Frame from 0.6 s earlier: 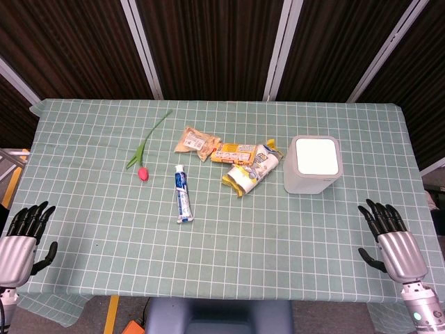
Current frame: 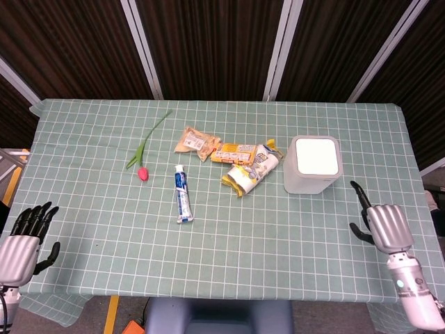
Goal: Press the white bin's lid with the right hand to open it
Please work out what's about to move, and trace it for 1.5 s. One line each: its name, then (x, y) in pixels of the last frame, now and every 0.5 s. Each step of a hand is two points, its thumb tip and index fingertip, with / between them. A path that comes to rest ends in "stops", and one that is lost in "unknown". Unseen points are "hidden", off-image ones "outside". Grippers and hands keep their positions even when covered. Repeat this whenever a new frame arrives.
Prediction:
right hand: (350, 224)/(351, 182) (330, 213)/(326, 170) (327, 205)/(324, 163) (346, 226)/(346, 184)

